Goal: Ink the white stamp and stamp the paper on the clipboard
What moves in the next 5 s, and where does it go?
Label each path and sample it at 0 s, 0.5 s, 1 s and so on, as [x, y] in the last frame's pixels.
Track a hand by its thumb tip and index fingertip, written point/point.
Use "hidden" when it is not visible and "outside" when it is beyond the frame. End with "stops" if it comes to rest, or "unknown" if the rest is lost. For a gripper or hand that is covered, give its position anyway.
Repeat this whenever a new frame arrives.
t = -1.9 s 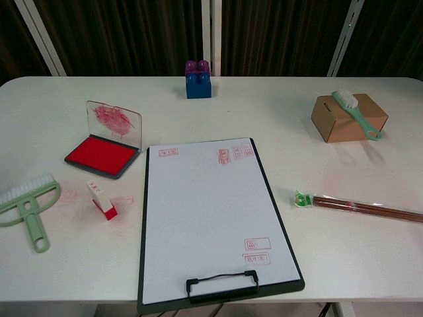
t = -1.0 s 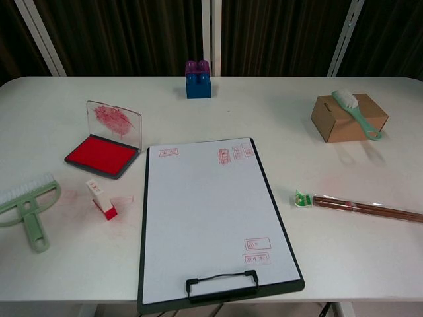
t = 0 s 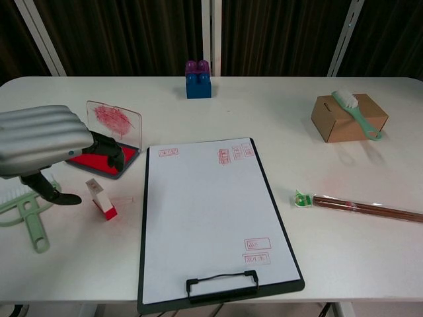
white stamp with red base: [102, 199] [102, 199] [102, 199] [102, 199] [101, 197] [102, 168] [113, 140] [119, 138] [114, 140] stops
left robot hand: [79, 200]/[120, 169] [89, 203]/[119, 182] [96, 205]/[118, 191] [98, 204]/[113, 192] [100, 201]/[111, 190] [103, 171]/[110, 160] [115, 140]/[120, 130] [122, 136]/[126, 127] [117, 141]/[121, 132] stops

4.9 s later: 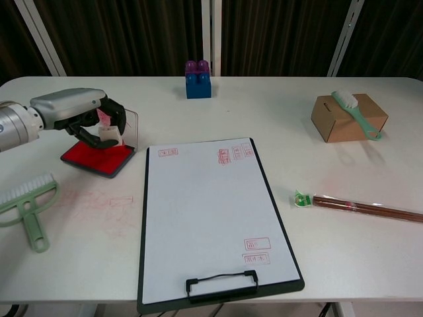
white stamp with red base: [112, 139] [114, 131] [144, 138] [169, 144] [171, 147] [171, 149] [169, 149] [171, 135] [116, 129] [74, 164] [83, 187]
left robot hand: [116, 142]/[120, 133] [119, 133]/[123, 124] [149, 139]/[153, 130] [174, 145]/[178, 136] [177, 148]/[181, 139] [176, 151]/[180, 142] [175, 152]/[179, 143] [177, 136]/[180, 127] [122, 129]/[126, 120] [80, 165]/[85, 153] [88, 188]/[93, 177]

